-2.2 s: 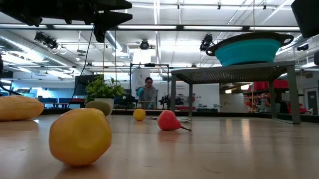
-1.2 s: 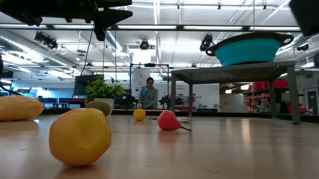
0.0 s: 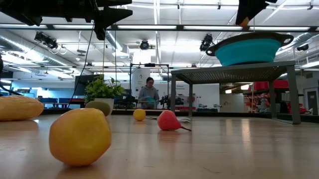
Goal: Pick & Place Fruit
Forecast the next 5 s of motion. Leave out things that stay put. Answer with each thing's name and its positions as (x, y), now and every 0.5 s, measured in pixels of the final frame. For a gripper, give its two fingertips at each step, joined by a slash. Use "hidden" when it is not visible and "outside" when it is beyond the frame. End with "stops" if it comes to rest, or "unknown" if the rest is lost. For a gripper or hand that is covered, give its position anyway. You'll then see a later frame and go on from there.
robot's left gripper: (133, 11)/(132, 1) (133, 11)/(132, 1) (133, 12)/(132, 1) (133, 9)/outside (132, 1)/outside (165, 37)/(164, 27) (174, 69)/(176, 62) (173, 83)/(173, 75) (173, 112)/(175, 116) (172, 113)/(175, 116) (174, 125)/(178, 133)
robot's right gripper: (238, 25)/(242, 25) (236, 28)/(243, 29) outside/(216, 6) outside/(232, 13) outside/(317, 27) outside outside outside/(314, 58) outside/(312, 55) outside/(309, 53) outside/(309, 52)

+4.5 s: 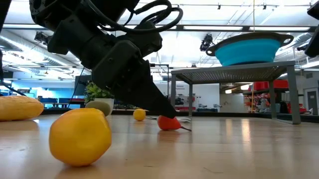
red pear: (169, 121) (169, 121) (170, 121) (174, 113) (193, 72) (207, 6) (206, 1) hidden hidden hidden hidden
robot's left gripper: (172, 113)/(175, 116) (174, 125)/(178, 133) (175, 127)/(177, 133) (176, 128)/(177, 132) (201, 68)/(204, 77) (211, 0)/(214, 14) outside outside outside outside outside
robot's right gripper: outside/(309, 53) outside/(309, 52) outside/(309, 51) outside/(299, 44) (296, 6)/(276, 25) outside outside outside outside outside outside

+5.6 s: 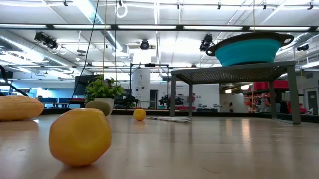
large yellow-red fruit: (80, 137) (80, 137) (80, 137) (80, 137) (80, 137) (80, 137) (80, 137) (80, 137) (80, 137) (96, 135) (102, 134)
robot's left gripper: outside (189, 3)/(208, 2) (211, 15)/(231, 3) (210, 19)/(230, 5) (207, 27)/(225, 19) (207, 30)/(224, 24) outside (133, 32)/outside (130, 88)/(8, 89) (135, 116)/(52, 153) (131, 135)/(70, 168)
robot's right gripper: outside outside (241, 7)/(243, 10) (243, 30)/(247, 30) (228, 13)/(232, 20) outside/(245, 15) outside/(269, 0) outside/(308, 11) outside/(307, 6) outside/(304, 14) outside/(304, 8)

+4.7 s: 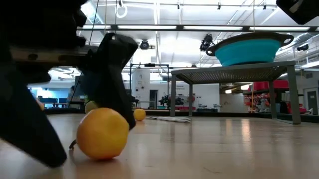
large yellow-red fruit: (102, 134) (102, 134) (113, 128) (159, 69) (204, 3) (213, 1) hidden hidden hidden hidden hidden
robot's left gripper: (128, 129)/(56, 165) (131, 135)/(74, 167) (128, 135)/(98, 152) (177, 59)/(171, 62) (216, 6)/outside outside outside outside outside outside (228, 4)/outside
robot's right gripper: outside/(304, 9) outside/(304, 8) outside/(302, 7) outside outside outside outside outside outside outside outside

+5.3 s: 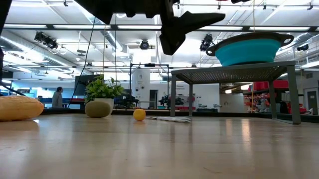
large yellow-red fruit: (222, 0) (232, 1) (258, 5) (253, 11) (252, 23) hidden hidden hidden hidden hidden hidden
robot's left gripper: (224, 10)/outside (206, 32)/outside (183, 50)/(184, 14) (172, 55)/(173, 24) (170, 55)/(168, 26) (168, 54)/(165, 21) (119, 31)/outside outside outside outside outside
robot's right gripper: outside outside (256, 1)/(243, 11) (235, 8)/(234, 13) (244, 28)/(247, 30) (244, 29)/(248, 33) outside/(235, 7) (247, 14)/(231, 27) (261, 4)/(238, 19) (256, 3)/(233, 14) (236, 9)/(220, 18)

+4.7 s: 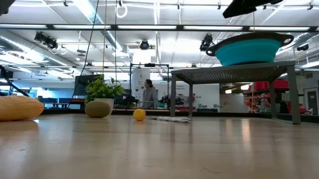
brown kiwi: hidden hidden hidden hidden hidden (38, 47) (102, 28) (171, 7) (178, 2) (182, 1) (182, 1)
robot's left gripper: outside outside outside outside outside outside (139, 12)/(146, 6) (168, 3)/(175, 12) outside/(179, 5) outside outside
robot's right gripper: (243, 6)/(225, 15) (237, 10)/(221, 18) (238, 10)/(222, 19) (238, 11)/(222, 20) (239, 12)/(222, 20) (239, 12)/(222, 20) outside/(220, 6) outside outside outside outside

